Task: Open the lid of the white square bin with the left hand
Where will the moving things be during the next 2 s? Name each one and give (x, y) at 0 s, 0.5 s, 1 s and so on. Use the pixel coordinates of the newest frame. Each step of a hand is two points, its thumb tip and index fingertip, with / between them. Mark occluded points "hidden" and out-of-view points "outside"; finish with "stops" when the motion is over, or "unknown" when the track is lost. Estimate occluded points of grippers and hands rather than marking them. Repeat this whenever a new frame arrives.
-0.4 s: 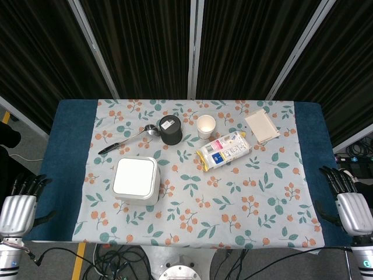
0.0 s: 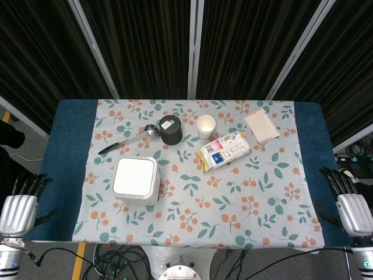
left robot hand: (58, 211)/(53, 180) (99, 209)/(109, 180) (117, 210)/(135, 185) (114, 206)/(129, 181) (66, 191)/(65, 159)
right robot hand: (316, 202)/(320, 170) (310, 202)/(312, 170) (313, 202)/(316, 171) (314, 203)/(317, 171) (318, 202)/(321, 169)

